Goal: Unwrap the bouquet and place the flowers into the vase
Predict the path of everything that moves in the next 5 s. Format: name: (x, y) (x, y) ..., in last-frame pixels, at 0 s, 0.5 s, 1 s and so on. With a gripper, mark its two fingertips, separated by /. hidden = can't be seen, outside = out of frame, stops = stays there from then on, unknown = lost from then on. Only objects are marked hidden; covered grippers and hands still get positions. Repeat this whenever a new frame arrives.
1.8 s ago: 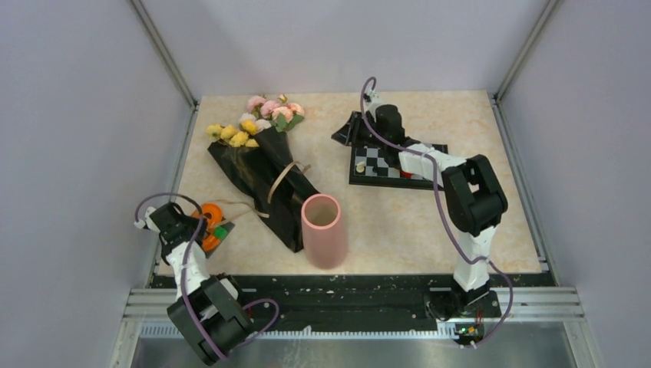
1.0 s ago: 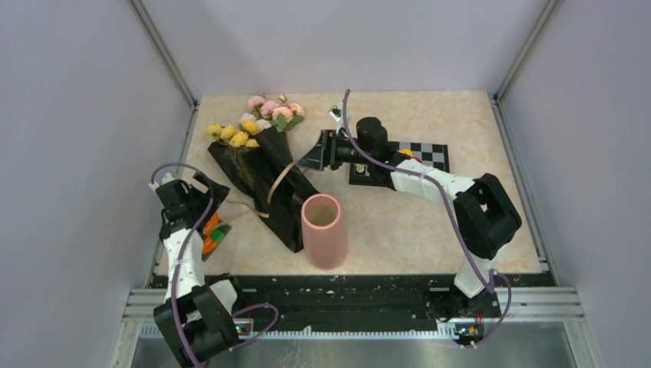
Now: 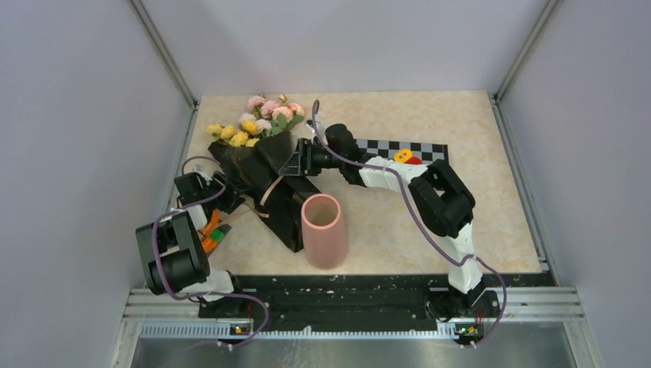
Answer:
tan ribbon: (271, 189) (266, 183) (273, 174) (297, 151) (323, 157) (329, 159) stops
robot's left gripper: (245, 197)/(250, 186) (249, 191)/(249, 189) (248, 187)/(248, 187) (245, 182)/(245, 182) (240, 183)/(242, 179) (211, 181)/(226, 163) (241, 188)/(255, 172) (254, 190)/(260, 179) (255, 186)/(255, 186) (239, 194)/(239, 194) (220, 215)/(220, 215)
robot's right gripper: (279, 174)/(287, 174) (275, 170)/(280, 170) (285, 159)/(285, 159) (316, 129)/(316, 129) (346, 135)/(346, 135) (353, 131)/(367, 132) (344, 153)/(354, 152) (320, 181)/(328, 178) (317, 173)/(326, 171) (312, 163)/(322, 160) (311, 167)/(318, 165)

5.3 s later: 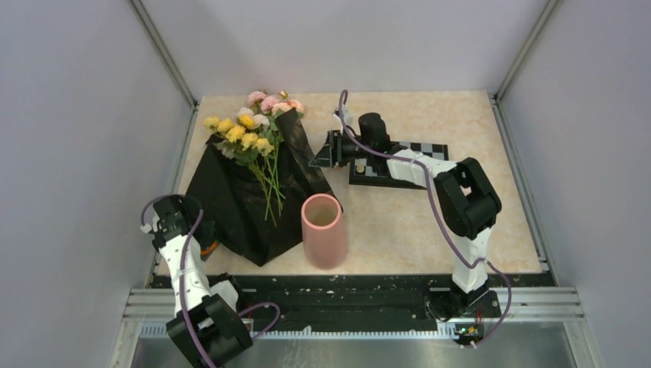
black wrapping paper: (259, 193) (257, 193) (259, 193) (259, 194) (259, 194) (259, 194) (261, 194) (261, 194) (266, 193) (276, 188) (280, 185)
robot's left gripper: (214, 236)/(214, 236) (199, 242)/(203, 229) (187, 210)/(206, 189) (249, 201)/(266, 188) (243, 217)/(262, 199) (241, 217)/(260, 198) (242, 190)/(263, 173) (239, 181)/(262, 168) (245, 184)/(267, 172) (252, 195)/(273, 181) (262, 201)/(280, 184)
robot's right gripper: (309, 165)/(315, 163) (315, 175)/(323, 172) (317, 175)/(326, 172) (320, 177)/(329, 174) (320, 177)/(329, 174) (319, 179)/(328, 176) (312, 172)/(322, 169) (302, 169)/(305, 168) (311, 167)/(311, 167) (333, 157)/(333, 157) (342, 147)/(342, 147)

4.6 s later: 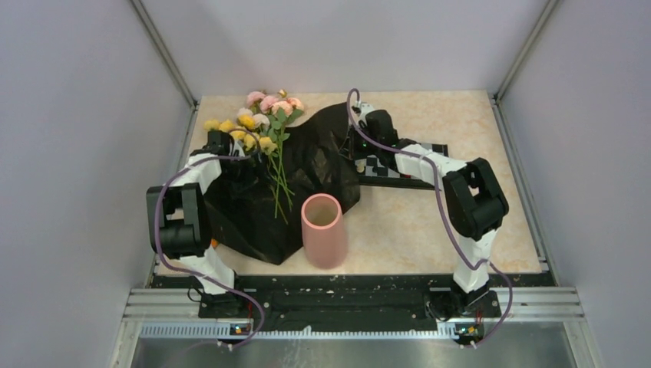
robot's left gripper: (253, 197)/(274, 184) (263, 199)/(280, 182) (266, 189)/(282, 172) (258, 169)/(277, 156) (282, 167)/(301, 159) (310, 184)/(326, 177) (286, 174)/(308, 168) (285, 177)/(308, 170) (270, 179)/(295, 173) (261, 177)/(287, 172) (259, 179)/(286, 173)
robot's right gripper: (339, 152)/(339, 152) (341, 147)/(341, 147) (336, 133)/(336, 133) (331, 126)/(345, 122) (342, 129)/(359, 124) (333, 165)/(345, 161) (344, 193)/(352, 191) (364, 207)/(373, 204) (373, 188)/(390, 182) (332, 180)/(338, 177) (348, 226)/(351, 225)

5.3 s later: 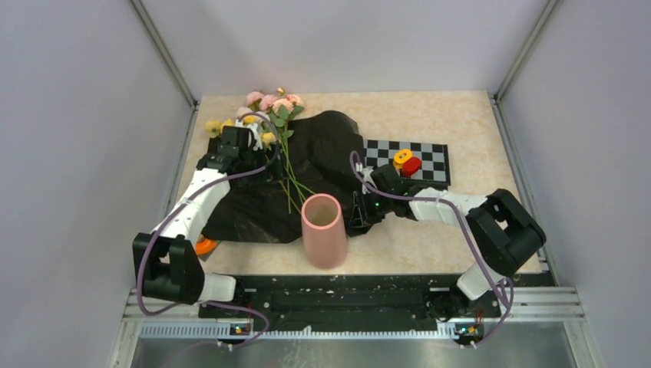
peach flower stem: (286, 132) (286, 132) (286, 132) (286, 132) (279, 101) (273, 68) (284, 49) (296, 51) (310, 59) (335, 63) (346, 70)
robot's left gripper: (261, 181)/(287, 176) (276, 201)/(296, 191) (283, 204)/(292, 200) (293, 207)/(293, 207) (293, 192)/(293, 192) (293, 171)/(293, 171) (293, 166)/(293, 166) (300, 178)/(300, 178) (294, 179)/(303, 188) (266, 160)/(291, 166) (227, 173)/(255, 165)
robot's right gripper: (350, 226)/(353, 225) (350, 210)/(358, 207) (354, 204)/(362, 201) (356, 205)/(364, 203) (358, 200)/(367, 198) (353, 183)/(367, 180) (313, 120)/(328, 109) (295, 90)/(303, 77) (296, 87)/(296, 87) (327, 87)/(327, 87) (331, 117)/(331, 116)

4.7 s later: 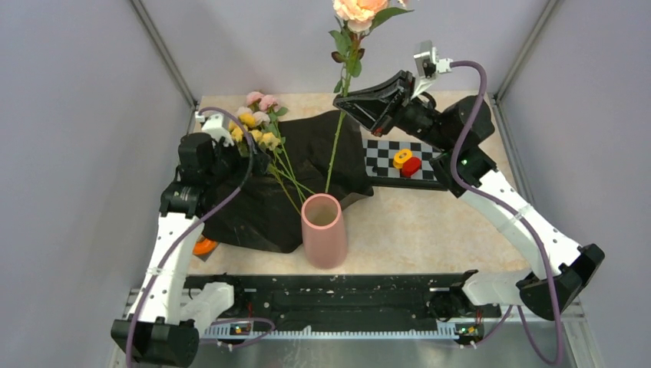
peach flower stem: (350, 65) (343, 75) (323, 114) (320, 131) (322, 135) (326, 146) (329, 156) stops
robot's left gripper: (241, 161)/(269, 158) (220, 179)/(250, 170) (217, 179)/(246, 170) (217, 181)/(247, 172) (218, 181)/(248, 172) (219, 181)/(248, 173) (220, 182)/(249, 173) (221, 183)/(250, 174) (242, 187)/(268, 176) (263, 193)/(282, 181) (271, 181)/(281, 175)
robot's right gripper: (334, 98)/(334, 98) (327, 130)/(327, 130) (318, 175)/(318, 175) (318, 187)/(318, 187) (319, 192)/(320, 189) (319, 195)/(321, 189) (321, 197)/(325, 186) (326, 202)/(333, 181) (345, 202)/(354, 178) (365, 187)/(379, 170) (368, 185)/(383, 170)

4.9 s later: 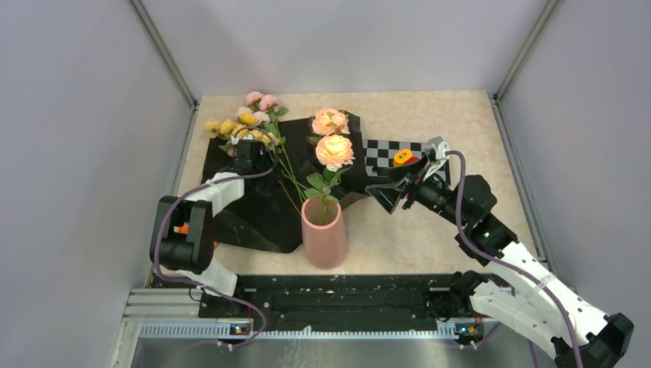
yellow flower stem: (252, 147) (252, 147) (252, 147) (252, 147) (248, 147) (235, 145) (221, 125) (213, 76) (223, 62) (274, 66) (295, 81)
robot's left gripper: (271, 182)/(282, 175) (271, 181)/(280, 175) (275, 178)/(281, 175) (277, 176)/(279, 174) (272, 175)/(273, 175) (262, 176)/(264, 175) (254, 160)/(256, 159) (258, 135)/(260, 135) (262, 127)/(262, 129) (301, 119)/(302, 120) (321, 146)/(322, 148)
robot's right gripper: (367, 185)/(383, 170) (368, 187)/(383, 171) (367, 188)/(382, 173) (364, 188)/(377, 173) (363, 188)/(377, 173) (364, 189)/(377, 173) (363, 190)/(377, 174) (365, 190)/(378, 175) (383, 185)/(400, 174) (389, 182)/(407, 175) (390, 184)/(408, 177)

